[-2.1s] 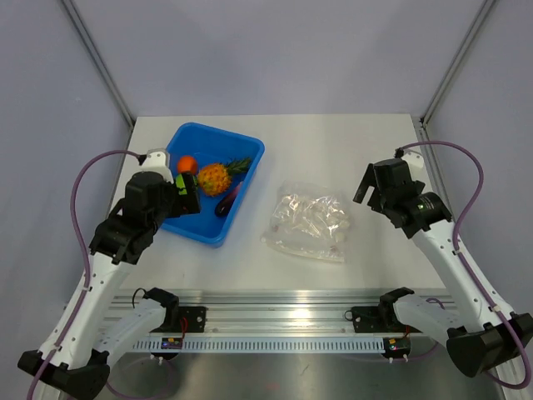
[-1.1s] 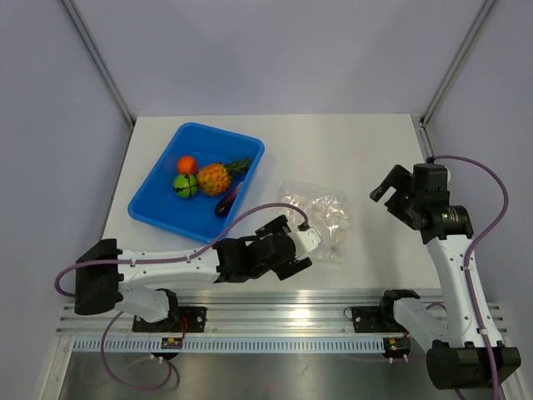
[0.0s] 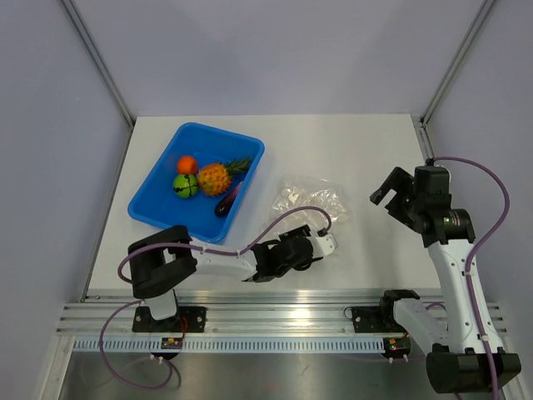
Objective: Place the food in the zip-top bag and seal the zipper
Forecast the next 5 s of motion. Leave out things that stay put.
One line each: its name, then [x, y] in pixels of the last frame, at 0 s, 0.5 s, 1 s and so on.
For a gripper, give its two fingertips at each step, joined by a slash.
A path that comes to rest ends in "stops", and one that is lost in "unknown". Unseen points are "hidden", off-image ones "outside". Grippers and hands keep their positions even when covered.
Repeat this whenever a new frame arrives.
clear dotted zip-top bag: [307, 215] [304, 201] [300, 190] [298, 185] [298, 185] [299, 184] [304, 181] [314, 178] [319, 185] [323, 186] [328, 182]
robot's left gripper: [298, 234]/[305, 249] [303, 224]/[303, 224] [301, 207]/[301, 207] [285, 209]/[302, 229] [288, 210]/[300, 224] [291, 210]/[297, 218] [297, 201]/[297, 201] [308, 188]/[308, 188] [312, 195]/[312, 195] [314, 195]/[314, 195] [315, 191]/[315, 191]
robot's right gripper: [373, 196]/[398, 214] [361, 213]/[384, 228] [345, 222]/[363, 237] [334, 219]/[350, 236] [349, 215]/[365, 235] [350, 220]/[365, 239] [345, 225]/[362, 243] [339, 200]/[356, 214] [336, 194]/[355, 207] [328, 197]/[341, 206] [336, 204]/[336, 204]

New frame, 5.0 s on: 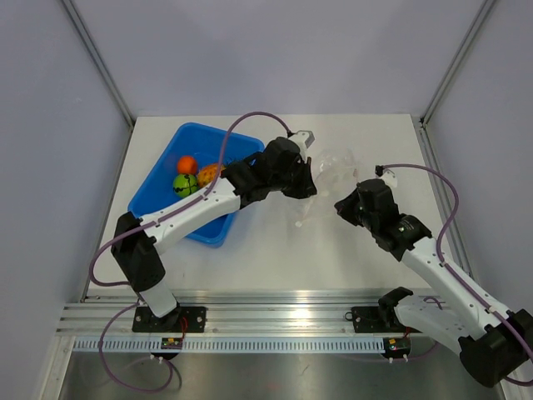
clear dotted zip-top bag: [328, 182] [326, 188] [323, 213] [322, 219] [320, 220] [318, 219] [317, 219] [316, 219] [310, 218] [303, 216] [282, 211]
green toy watermelon: [186, 186] [186, 186] [186, 186] [186, 186] [186, 186] [186, 186] [185, 185] hidden hidden [183, 161] [214, 168]
robot's left gripper: [315, 190]/[315, 190] [296, 190]/[296, 190] [285, 216]/[290, 217] [271, 201]/[283, 203] [201, 177]/[216, 174] [186, 180]/[199, 181] [187, 186]/[197, 188] [189, 181]/[195, 182] [188, 180]/[189, 180] [184, 150]/[184, 150] [216, 155]/[216, 155]
robot's right gripper: [337, 204]/[337, 204] [350, 186]/[350, 186] [327, 207]/[327, 207] [316, 207]/[316, 207] [311, 209]/[311, 209] [309, 208]/[309, 208] [308, 209]/[308, 209] [306, 210]/[306, 210] [306, 210]/[306, 210] [293, 206]/[293, 206] [272, 200]/[272, 200]

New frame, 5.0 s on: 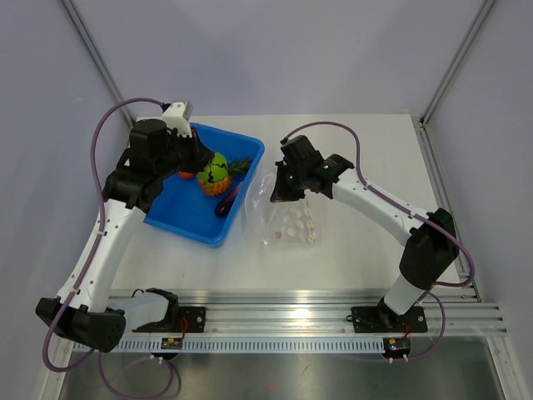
clear dotted zip-top bag: [282, 211] [273, 210] [265, 210] [265, 211] [268, 216] stops
green toy watermelon: [212, 168] [241, 184] [244, 204] [252, 215] [269, 223] [282, 227] stops
robot's left gripper: [214, 154]/[214, 154] [247, 171]/[247, 171] [255, 180]/[255, 180] [256, 185]/[256, 185] [240, 173]/[262, 178] [175, 165]/[201, 154] [172, 177]/[191, 158] [176, 174]/[190, 153] [185, 176]/[196, 161] [188, 175]/[198, 163] [179, 169]/[196, 150]
robot's right gripper: [272, 199]/[272, 199] [265, 200]/[265, 200] [258, 199]/[258, 199] [258, 195]/[258, 195] [266, 208]/[266, 208] [274, 206]/[274, 206] [275, 207]/[275, 207] [273, 210]/[273, 210] stops

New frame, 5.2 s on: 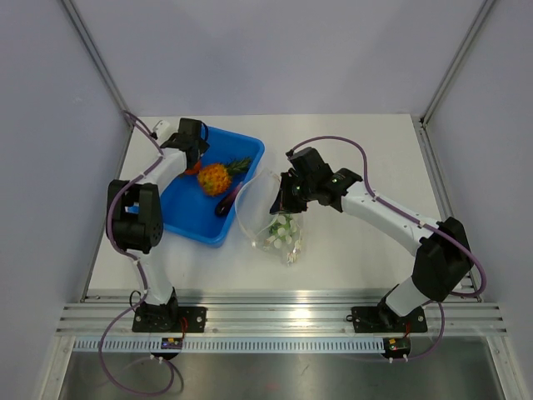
toy orange: [192, 165] hidden hidden hidden [187, 172] [186, 172] [186, 172] [185, 173] [189, 161] [215, 167] [243, 195]
robot's left gripper: [181, 170]/[197, 150] [182, 177]/[199, 158] [184, 178]/[199, 159] [188, 175]/[196, 164] [180, 168]/[190, 154] [179, 173]/[195, 153] [174, 177]/[188, 157] [177, 178]/[187, 164] [177, 172]/[190, 158] [204, 167]/[224, 160] [239, 199]/[255, 197]

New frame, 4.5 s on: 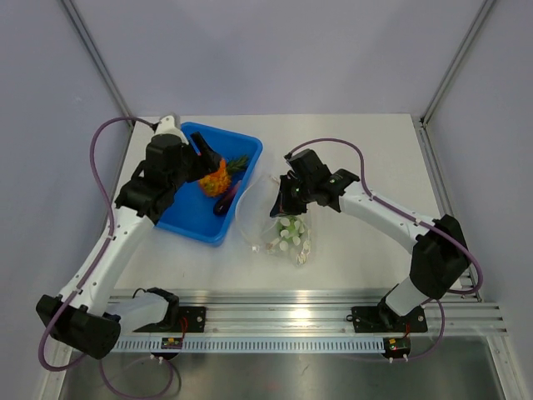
clear dotted zip-top bag: [274, 220] [276, 220] [278, 221] [284, 220] [289, 219] stops
green toy watermelon: [291, 227] [291, 227] [296, 226] [302, 222] [307, 220] stops
toy orange: [215, 167] [243, 195] [268, 221] [292, 240] [302, 245] stops
toy pineapple: [220, 176] [220, 176] [220, 176] [220, 176] [220, 176] [220, 176] [210, 185] [201, 194] [201, 194] [201, 195] [200, 172]
robot's left gripper: [200, 164]/[220, 157] [238, 199]/[255, 197] [252, 205]/[268, 202] [247, 185]/[261, 185] [204, 177]/[231, 172] [202, 168]/[228, 169] [187, 185]/[213, 181] [182, 166]/[210, 165] [200, 178]/[224, 184] [200, 180]/[214, 185] [196, 158]/[202, 159]
robot's right gripper: [272, 214]/[272, 214] [272, 211]/[272, 211] [276, 209]/[276, 209] [280, 210]/[280, 210] [291, 211]/[291, 211] [287, 206]/[287, 206] stops

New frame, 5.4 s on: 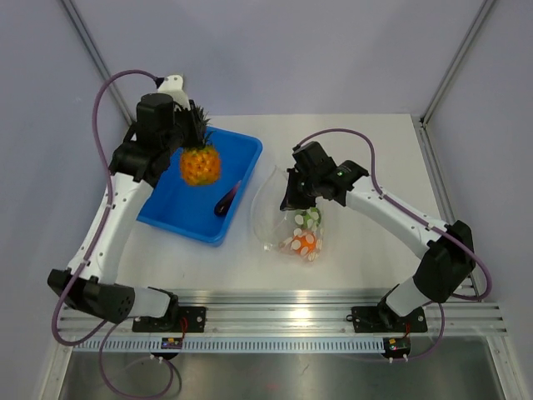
clear dotted zip-top bag: [287, 216] [271, 212] [263, 214] [268, 218] [267, 219] [268, 220] [271, 221] [274, 218] [275, 218] [277, 218] [280, 203]
green toy watermelon: [308, 218] [284, 214] [271, 218] [282, 222] [281, 222] [283, 222] [285, 222] [291, 217] [293, 217] [293, 217] [277, 204]
toy orange: [304, 244] [283, 238] [269, 239] [278, 247] [278, 247] [278, 248] [280, 248] [288, 243] [297, 241] [297, 241] [277, 238]
toy pineapple: [199, 153] [239, 171] [250, 182] [251, 186] [252, 190] [251, 195] [253, 200] [264, 211] [272, 223] [273, 223] [279, 213]
robot's left gripper: [199, 128]/[205, 127] [247, 150]/[251, 149] [248, 156]/[252, 155] [253, 158]/[258, 158] [256, 161]/[261, 161] [255, 164]/[261, 165] [251, 168]/[257, 170] [251, 171]/[280, 178] [221, 176]/[235, 175] [244, 204]/[249, 203] [271, 184]/[271, 184]
robot's right gripper: [282, 208]/[282, 208] [268, 201]/[268, 201] [270, 198]/[270, 198] [271, 202]/[271, 202] [270, 204]/[270, 204] [271, 204]/[271, 204] [272, 196]/[272, 196] [275, 198]/[275, 198] [277, 200]/[277, 200] [278, 201]/[278, 201] [299, 187]/[299, 187]

